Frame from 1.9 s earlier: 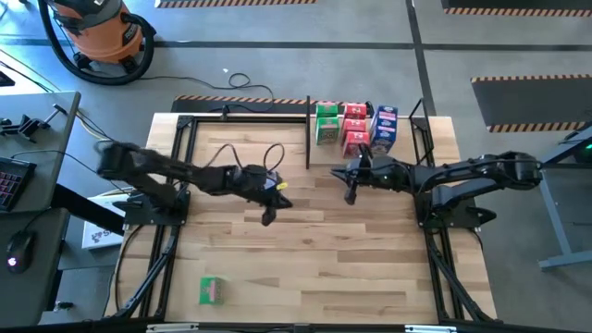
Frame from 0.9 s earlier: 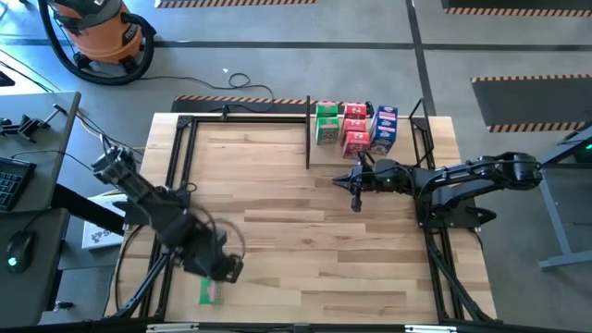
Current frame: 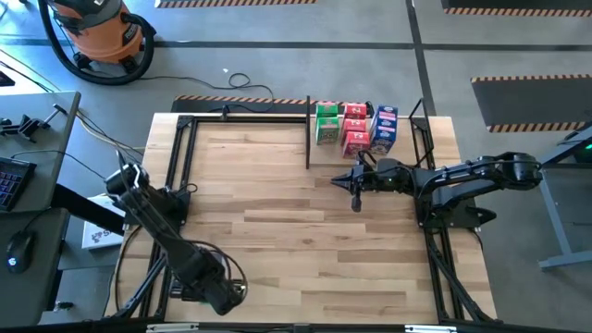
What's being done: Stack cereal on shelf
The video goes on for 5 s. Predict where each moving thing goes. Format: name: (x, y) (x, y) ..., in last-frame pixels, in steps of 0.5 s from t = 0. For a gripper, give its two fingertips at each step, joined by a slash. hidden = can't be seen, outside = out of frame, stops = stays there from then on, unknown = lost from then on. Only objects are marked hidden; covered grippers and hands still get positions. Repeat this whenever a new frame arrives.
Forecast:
green cereal box: hidden hidden hidden hidden (235, 221) (250, 209) (264, 197) (276, 187) (278, 184) stops
robot's left gripper: (200, 299)/(220, 300) (197, 297)/(216, 297) (200, 294)/(219, 295) (208, 282)/(220, 284) (240, 211)/(245, 218) (267, 179)/(267, 188) (270, 183)/(269, 191) (273, 183)/(273, 192) (272, 183)/(272, 192) (269, 170)/(268, 180) (277, 179)/(277, 187)
robot's right gripper: (331, 181)/(331, 180) (331, 181)/(331, 180) (331, 181)/(331, 180) (331, 181)/(331, 180) (331, 182)/(331, 181) (313, 194)/(312, 184) (279, 194)/(279, 178) (276, 192)/(277, 177) (277, 189)/(278, 179) (288, 180)/(289, 169) (291, 191)/(291, 175)

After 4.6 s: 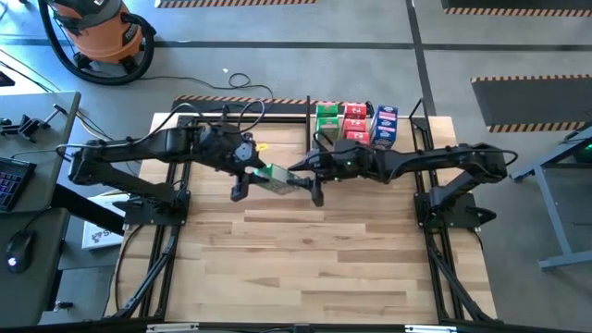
green cereal box: (276, 179) (281, 183) (286, 186) (302, 180) (317, 175) (333, 169) (323, 174) stops
robot's left gripper: (269, 170)/(268, 180) (279, 179)/(278, 188) (281, 178)/(280, 187) (280, 176)/(279, 189) (275, 175)/(273, 190) (273, 178)/(270, 191) (277, 180)/(275, 192) (283, 179)/(283, 188) (284, 172)/(284, 177) (272, 167)/(272, 171) (269, 166)/(269, 170)
robot's right gripper: (288, 181)/(289, 170) (290, 190)/(290, 174) (284, 191)/(284, 175) (283, 190)/(283, 181) (312, 178)/(312, 168) (329, 172)/(332, 164) (315, 176)/(319, 168) (313, 179)/(319, 168) (320, 175)/(326, 163) (325, 179)/(330, 167) (322, 181)/(326, 169)

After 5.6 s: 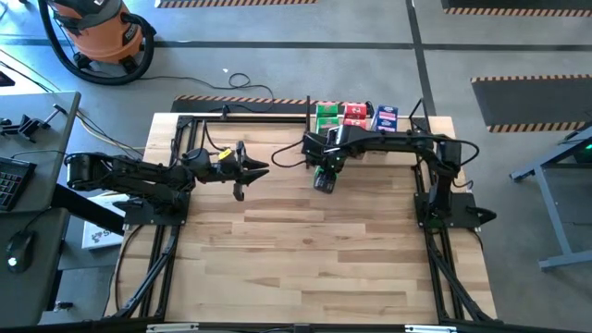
green cereal box: (324, 176) (326, 154) (327, 146) stops
robot's left gripper: (269, 166)/(269, 171) (270, 167)/(270, 172) (270, 167)/(270, 172) (270, 167)/(270, 172) (269, 165)/(269, 170) (261, 165)/(261, 166) (258, 167)/(258, 167) (251, 167)/(251, 167) (243, 168)/(243, 168) (235, 171)/(235, 171) (235, 173)/(235, 173)
robot's right gripper: (324, 179)/(327, 172) (325, 158)/(326, 150) (329, 148)/(329, 140) (330, 147)/(331, 134) (327, 139)/(328, 127) (314, 158)/(314, 156) (346, 172)/(346, 172) (372, 175)/(372, 174) (375, 171)/(375, 171) stops

